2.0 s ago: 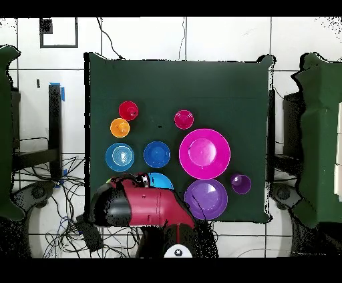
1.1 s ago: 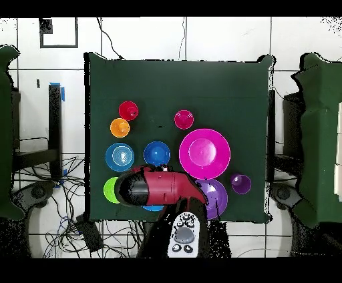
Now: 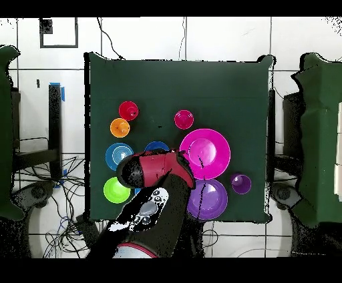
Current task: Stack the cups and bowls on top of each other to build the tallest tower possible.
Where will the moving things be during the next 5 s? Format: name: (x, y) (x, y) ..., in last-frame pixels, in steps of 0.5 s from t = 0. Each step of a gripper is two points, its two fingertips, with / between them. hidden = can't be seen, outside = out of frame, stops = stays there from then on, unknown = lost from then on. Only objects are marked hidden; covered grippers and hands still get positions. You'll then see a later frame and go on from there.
robot gripper: (146, 162)/(159, 160) (145, 160)/(157, 157) (145, 159)/(158, 156) (146, 158)/(159, 156) (146, 155)/(158, 155) (143, 154)/(155, 154) (141, 154)/(153, 154) (139, 155)/(152, 155) (140, 155)/(152, 155) (140, 154)/(153, 154) (142, 152)/(154, 152)

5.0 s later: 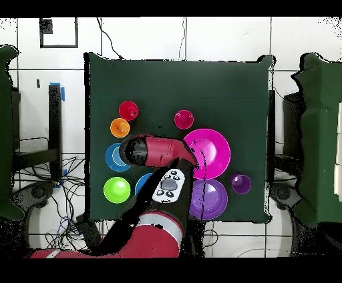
dark blue bowl: hidden hidden hidden hidden hidden (157, 154) (157, 154) hidden (163, 158) stops
purple spiky ball: hidden hidden hidden (317, 53) (295, 59) (284, 62) (280, 65) stops
robot gripper: (142, 152)/(154, 152) (139, 152)/(151, 152) (137, 151)/(150, 151) (137, 151)/(149, 152) (137, 153)/(149, 153) (138, 154)/(150, 154) (139, 155)/(151, 155) (145, 156)/(151, 156) (148, 157)/(152, 157) stops

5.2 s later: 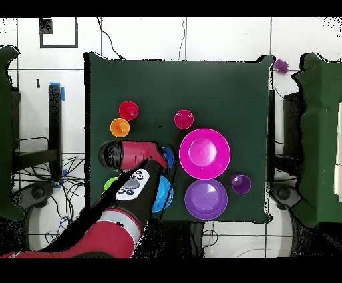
dark blue bowl: (162, 158) (164, 152) (168, 144) (178, 133) (194, 124) (206, 123) (210, 121) (211, 119) hidden hidden hidden
robot gripper: (148, 157)/(151, 157) (150, 152)/(153, 152) (154, 145)/(157, 145) (164, 134)/(167, 134) (180, 125)/(183, 125) (192, 125)/(195, 124) (196, 124)/(199, 123) (197, 121)/(201, 120) (201, 118)/(204, 118) (207, 116)/(210, 116) (210, 115)/(213, 114)

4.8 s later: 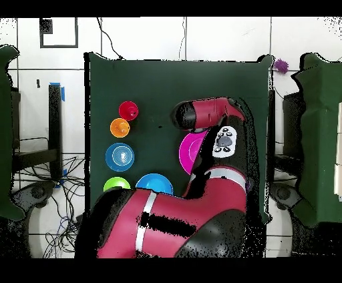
robot gripper: (210, 115)/(213, 115) (209, 114)/(213, 114) (208, 111)/(211, 110) (208, 108)/(211, 107) (209, 105)/(212, 105) (209, 103)/(212, 102) (207, 102)/(211, 101) (206, 102)/(210, 101) (208, 101)/(211, 100) stops

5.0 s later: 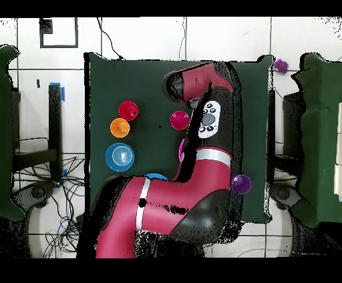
dark blue bowl: (222, 96) (221, 96) (218, 97) (215, 97) (213, 95) stops
robot gripper: (209, 101)/(213, 100) (208, 101)/(212, 100) (206, 101)/(209, 100) (202, 101)/(205, 100) (200, 99)/(203, 98) (197, 99)/(206, 96) (196, 100)/(207, 96) (195, 99)/(206, 95) (193, 97)/(204, 93) (191, 97)/(203, 92) (188, 102)/(201, 98)

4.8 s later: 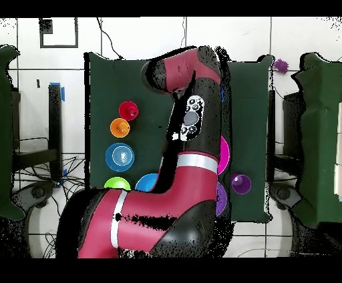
robot gripper: (190, 98)/(202, 93) (186, 108)/(199, 105) (182, 121)/(194, 118) (177, 127)/(190, 124) (175, 127)/(188, 125) (174, 127)/(188, 125) (174, 130)/(188, 129) (173, 135)/(187, 134) (173, 141)/(187, 139) (172, 147)/(186, 146) (171, 151)/(185, 149)

